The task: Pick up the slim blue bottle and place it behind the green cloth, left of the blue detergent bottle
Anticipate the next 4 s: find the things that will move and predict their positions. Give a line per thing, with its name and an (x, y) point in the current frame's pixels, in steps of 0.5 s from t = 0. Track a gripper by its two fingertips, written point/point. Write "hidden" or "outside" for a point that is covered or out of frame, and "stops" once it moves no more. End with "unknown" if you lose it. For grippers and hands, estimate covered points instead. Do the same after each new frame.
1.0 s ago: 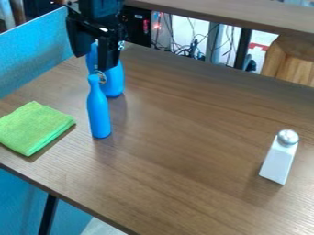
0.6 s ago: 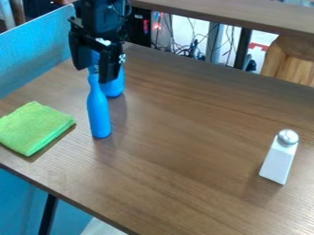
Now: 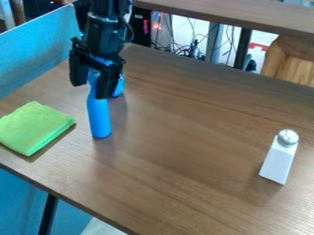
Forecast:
slim blue bottle: (98, 108) (93, 103) (83, 83) (74, 63) (61, 59) (49, 60) (46, 64) (45, 68) (43, 72)
black robot gripper: (80, 85)/(101, 98) (80, 88)/(92, 94) (70, 67)/(81, 72) (59, 47)/(70, 50) (45, 44)/(56, 46) (33, 46)/(43, 47) (30, 50)/(43, 51) (28, 53)/(46, 55) (26, 57)/(49, 59)

